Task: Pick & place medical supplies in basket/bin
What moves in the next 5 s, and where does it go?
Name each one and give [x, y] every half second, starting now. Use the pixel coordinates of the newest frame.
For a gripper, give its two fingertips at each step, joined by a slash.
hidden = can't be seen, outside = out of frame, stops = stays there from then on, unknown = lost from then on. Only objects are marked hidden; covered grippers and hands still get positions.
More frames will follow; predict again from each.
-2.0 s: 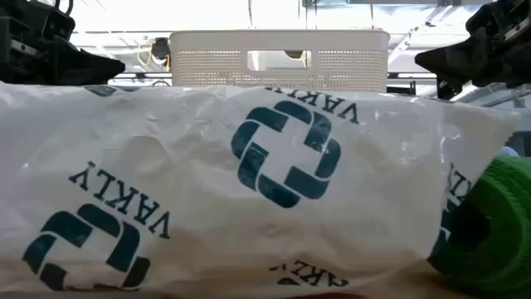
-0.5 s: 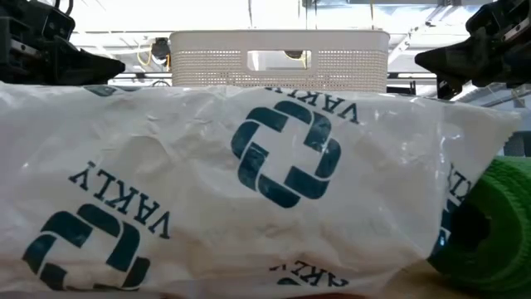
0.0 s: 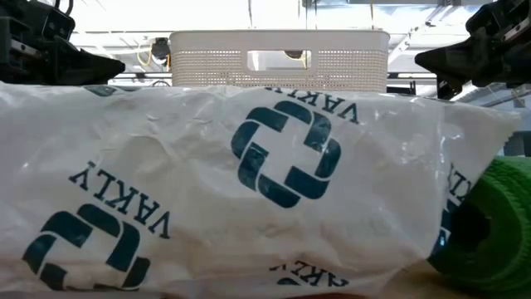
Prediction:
green bandage roll: [490, 223] [490, 223] [490, 223] [490, 223] [490, 223] [490, 223] [490, 223] [490, 223] [490, 223] [487, 217] [482, 193]
robot's left gripper: [127, 67]/[123, 66] [127, 67]/[123, 66] [127, 67]/[124, 66] [127, 67]/[123, 66] [126, 55]/[123, 51] [126, 54]/[123, 50] [127, 54]/[124, 51] [130, 57]/[127, 55] stops
robot's right gripper: [417, 86]/[417, 86] [417, 86]/[417, 86] [417, 86]/[417, 86] [417, 86]/[417, 86] [417, 80]/[417, 80] [419, 34]/[418, 36] [421, 20]/[404, 28] [458, 92]/[421, 106] [489, 168]/[432, 172] outside/[473, 239] [514, 246]/[476, 237]

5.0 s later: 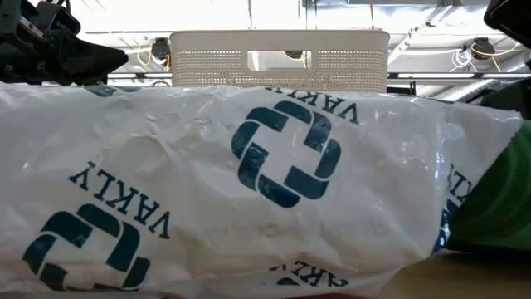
green bandage roll: [481, 191] [487, 220] stops
robot's right gripper: [512, 242]/[477, 234] [478, 45]/[451, 57] outside outside [281, 87]/[280, 87] [269, 148]/[269, 148] [272, 189]/[271, 188] [273, 180]/[272, 178] [276, 118]/[277, 118] [326, 2]/[324, 7] [371, 17]/[371, 17]

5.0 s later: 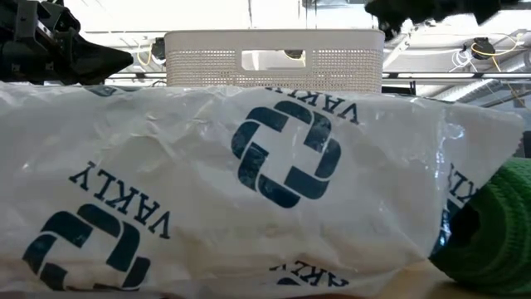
robot's left gripper: [135, 60]/[133, 57] [135, 60]/[133, 57] [132, 58]/[130, 55] outside outside outside [514, 98]/outside [393, 98]/[438, 54] [291, 135]/[273, 137] [285, 186]/[265, 203] [279, 212]/[261, 226]
robot's right gripper: [368, 14]/[368, 14] [407, 38]/[407, 38] [404, 72]/[404, 72] [399, 76]/[399, 76] [399, 86]/[399, 86] [401, 100]/[401, 100] stops

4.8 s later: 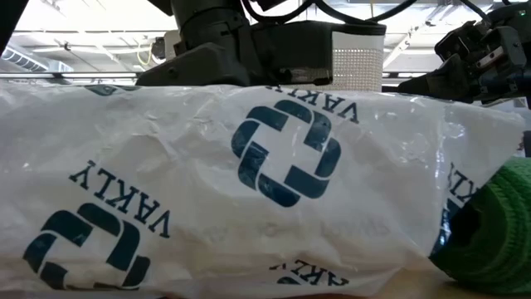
robot's left gripper: [282, 209]/[261, 229] [277, 208]/[262, 216] [268, 8]/outside outside [138, 7]/outside outside [268, 17]/[276, 7] [300, 87]/[308, 81] [300, 137]/[307, 133] [297, 186]/[304, 185] [292, 182]/[302, 180]
robot's right gripper: [401, 102]/[400, 102] [401, 102]/[400, 102] [401, 103]/[401, 103] [402, 105]/[401, 105] [402, 105]/[401, 105] [401, 104]/[401, 104] [399, 107]/[399, 107] [399, 111]/[399, 111] stops

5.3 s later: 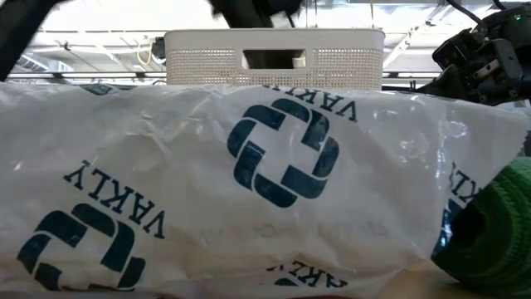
white VAKLY gauze package: [234, 190] [234, 190] [234, 190] [234, 190] [234, 190] [234, 190] [234, 190] [234, 190] [218, 181] [228, 187] [228, 187]
green bandage roll: [490, 226] [490, 226] [490, 226] [490, 226] [490, 226] [490, 226] [490, 226] [488, 225] [473, 29] hidden hidden
robot's left gripper: [289, 115]/[299, 105] outside [147, 50]/[147, 50] [142, 78]/[141, 77] stops
robot's right gripper: [400, 114]/[400, 114] [404, 114]/[403, 114] [404, 107]/[404, 107] [407, 43]/[407, 43] outside outside outside/[488, 80] outside/[516, 270] outside outside outside

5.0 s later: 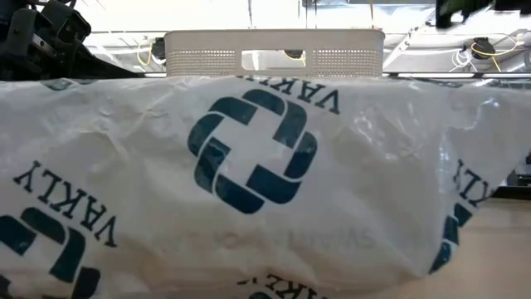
green bandage roll: hidden [431, 5] [289, 22] hidden hidden hidden hidden hidden hidden hidden hidden
robot's right gripper: outside outside outside [280, 93]/[280, 94] [277, 160]/[277, 161] [281, 162]/[280, 162] [268, 113]/[268, 114] [265, 167]/[265, 168] [270, 200]/[269, 201] [273, 163]/[271, 166] [313, 12]/[309, 21]

